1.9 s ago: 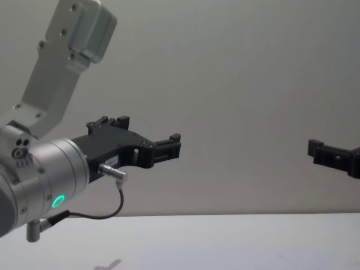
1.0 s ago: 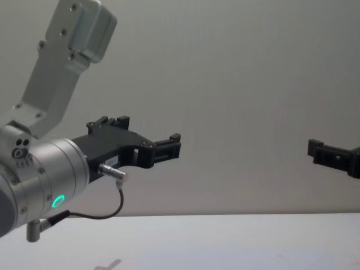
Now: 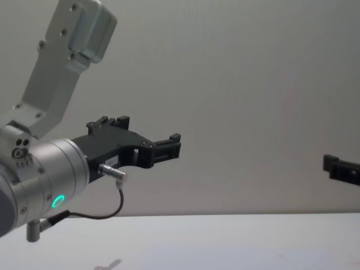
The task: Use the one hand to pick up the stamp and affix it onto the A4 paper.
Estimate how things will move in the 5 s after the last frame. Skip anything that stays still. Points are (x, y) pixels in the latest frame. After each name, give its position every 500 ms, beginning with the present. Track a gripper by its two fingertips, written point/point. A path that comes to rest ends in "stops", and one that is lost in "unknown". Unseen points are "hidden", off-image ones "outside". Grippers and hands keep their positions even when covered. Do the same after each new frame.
wooden stamp: hidden hidden hidden hidden hidden hidden hidden hidden hidden (336, 237) (289, 251)
right gripper: (327, 163)/(359, 151) (352, 192)/(359, 181) outside outside outside outside outside outside outside (319, 242)/(341, 237) (272, 256)/(294, 251)

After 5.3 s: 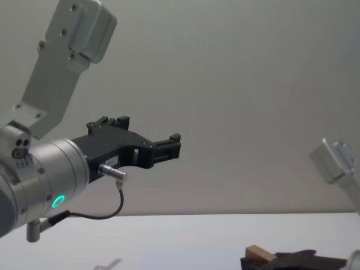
wooden stamp: (260, 259) (254, 260) (248, 262) (241, 264) (242, 257) (243, 251) (247, 224) (283, 217) (339, 235) hidden hidden
right gripper: (244, 264)/(266, 259) (238, 266)/(260, 261) (232, 268)/(254, 262) (227, 269)/(249, 264) (228, 263)/(249, 257) (229, 255)/(250, 250) (233, 227)/(254, 223) (268, 220)/(289, 216) (323, 239)/(345, 234) (355, 262)/(359, 257) (359, 269)/(359, 264)

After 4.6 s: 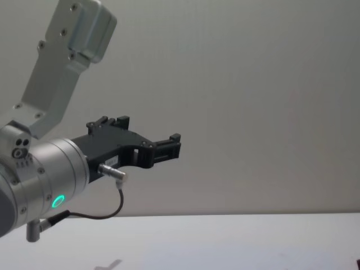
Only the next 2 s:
right gripper: (359, 266)/(359, 261) (359, 269)/(359, 264) (354, 269)/(359, 260) (346, 252)/(359, 241) (339, 237)/(359, 226)

